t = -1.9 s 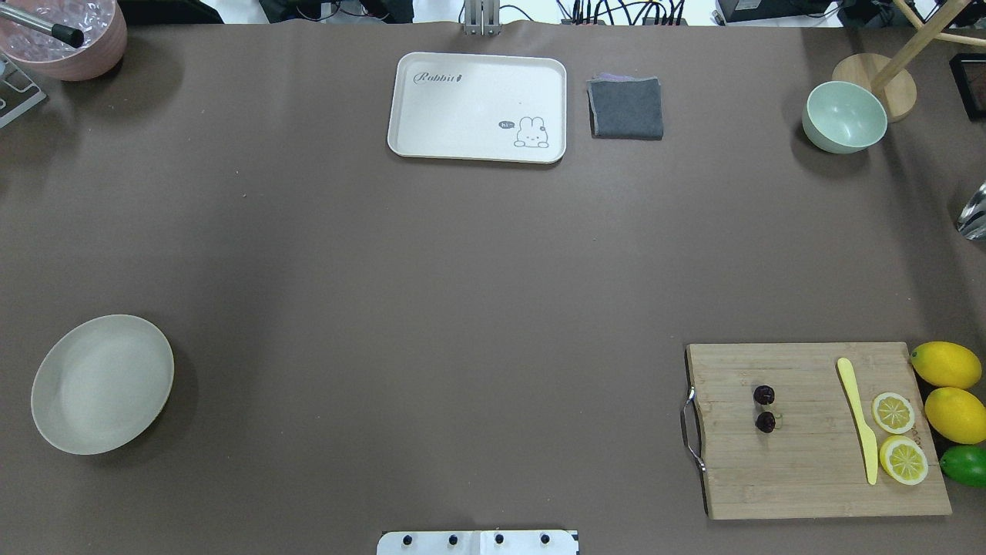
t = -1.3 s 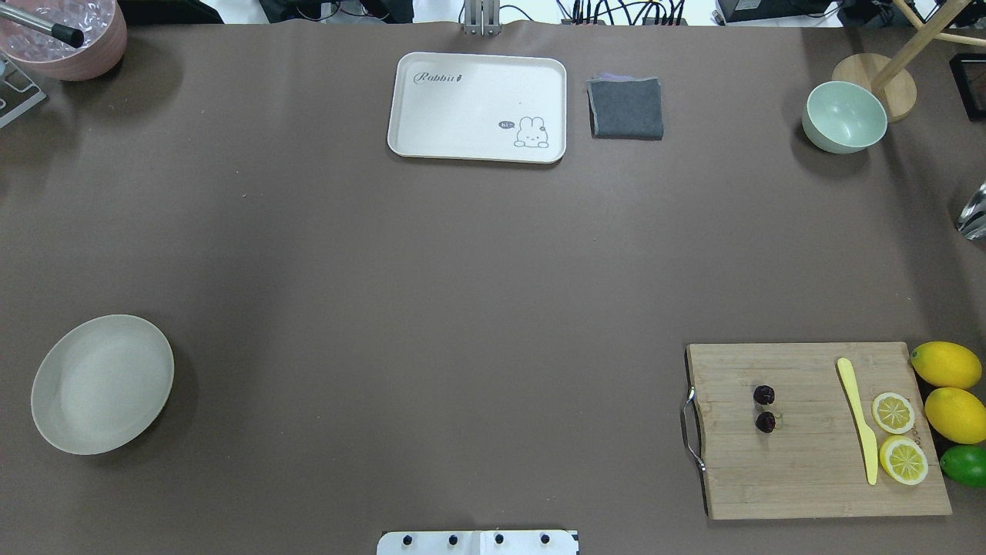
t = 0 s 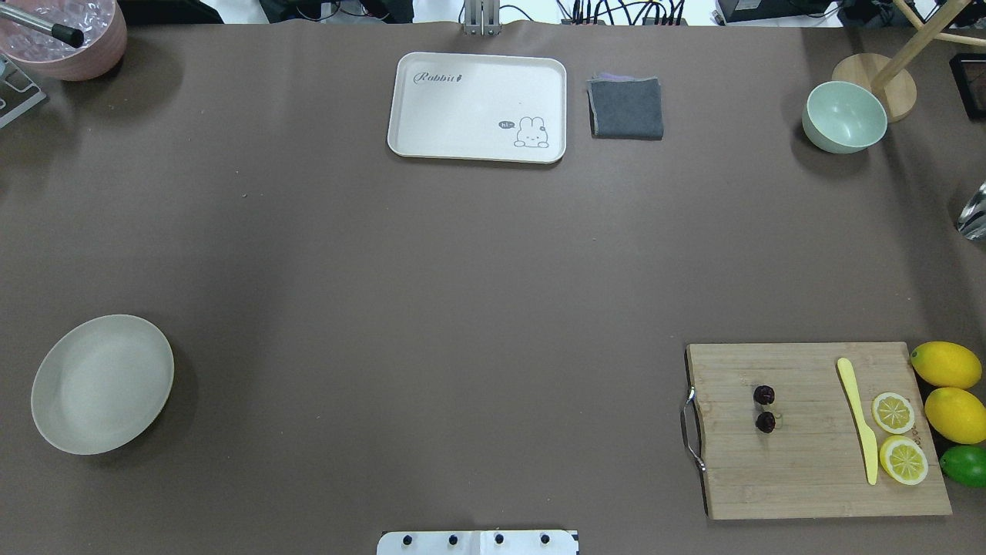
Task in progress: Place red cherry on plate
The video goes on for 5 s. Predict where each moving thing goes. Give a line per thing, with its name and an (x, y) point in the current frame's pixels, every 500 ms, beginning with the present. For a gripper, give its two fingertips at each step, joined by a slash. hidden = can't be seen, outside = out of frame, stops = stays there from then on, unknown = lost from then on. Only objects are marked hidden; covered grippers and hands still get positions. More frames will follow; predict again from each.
round cream plate: (102, 384) (102, 384) (102, 384) (102, 384) (102, 384) (102, 384) (102, 384) (102, 384) (102, 384) (111, 387) (135, 364)
robot's left gripper: outside outside outside outside outside (5, 290)/(50, 296) (36, 335)/(78, 344) (49, 351)/(78, 357) (55, 358)/(80, 365) (61, 369)/(63, 370) (63, 366)/(64, 366)

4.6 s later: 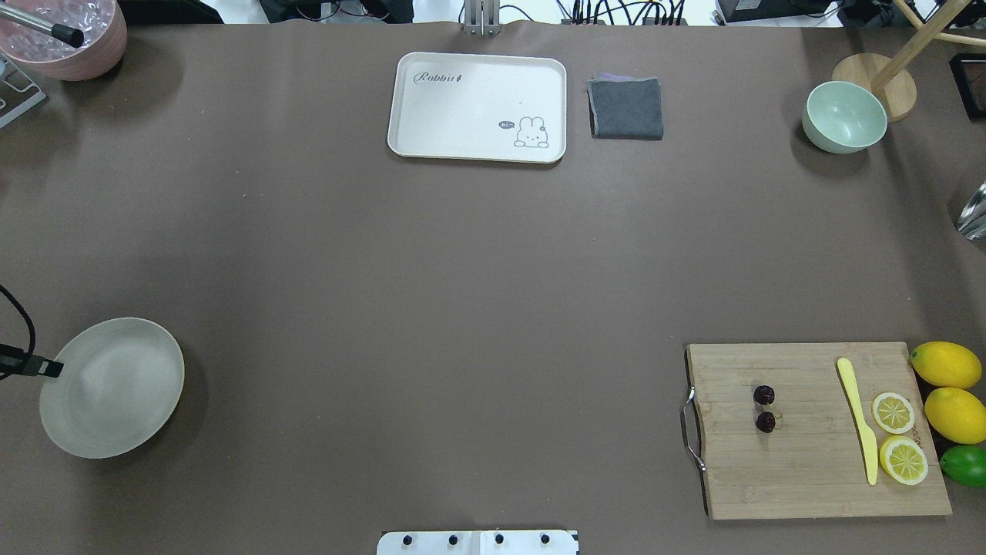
round cream plate: (113, 387) (147, 351) (233, 256) (329, 245) (418, 272) (476, 316) stops
robot's left gripper: (60, 370)/(61, 370) (66, 359)/(67, 360) (175, 260)/(176, 260) (263, 230)/(264, 229) (360, 287)/(362, 286) (413, 326)/(415, 326) (412, 322)/(419, 321) (398, 279)/(439, 269) (364, 250)/(419, 249) (351, 240)/(406, 242) (346, 240)/(401, 242)
robot's right gripper: outside outside outside outside (933, 196)/outside (833, 223)/(895, 246) (799, 250)/(861, 271) (755, 295)/(817, 313) (731, 349)/(794, 362) (741, 388)/(804, 396) (758, 415)/(801, 418)

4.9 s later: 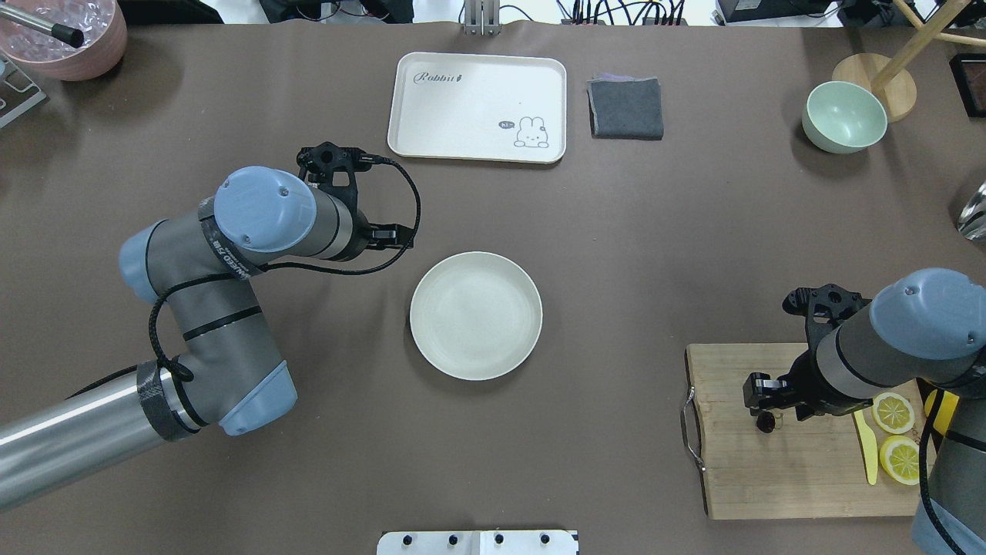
pair of dark red cherries: (764, 409) (764, 409) (765, 404) (741, 375) (658, 327) (542, 290) (491, 303) (478, 317) stops
robot's left gripper: (346, 240)/(401, 242) (346, 240)/(401, 241) (347, 241)/(402, 243) (347, 242)/(402, 243) (322, 232)/(378, 234) (253, 199)/(310, 203) (200, 176)/(259, 183) (183, 183)/(242, 189) (112, 177)/(172, 186) outside/(56, 158) outside
robot's right gripper: (752, 408)/(802, 412) (770, 424)/(801, 427) (784, 421)/(786, 421) (771, 392)/(773, 393) (679, 341)/(681, 341) (556, 297)/(558, 297) (496, 311)/(497, 311) (472, 316)/(492, 317) (532, 225)/(592, 231) (751, 142)/(811, 139) (984, 151)/outside

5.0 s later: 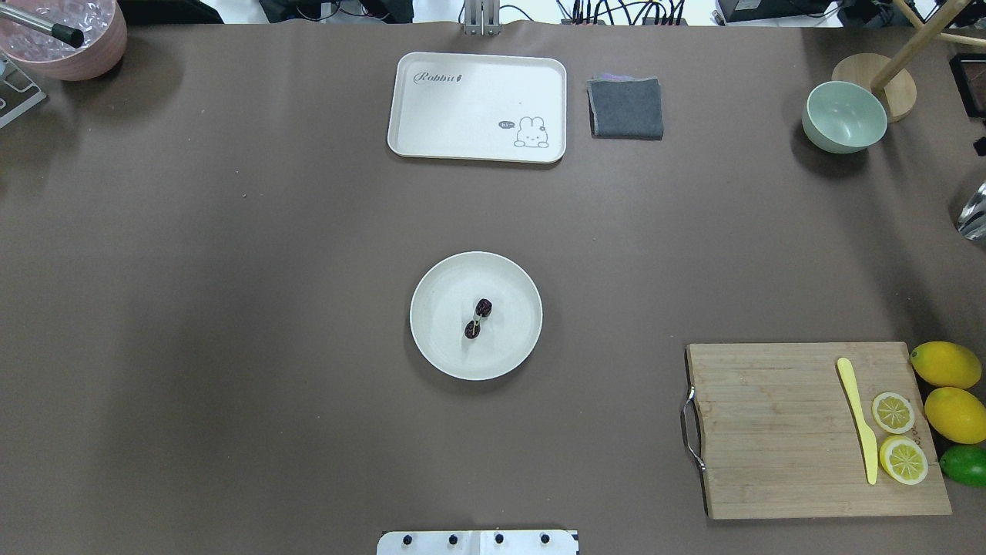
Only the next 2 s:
robot's right gripper: (984, 151)/outside outside outside outside outside

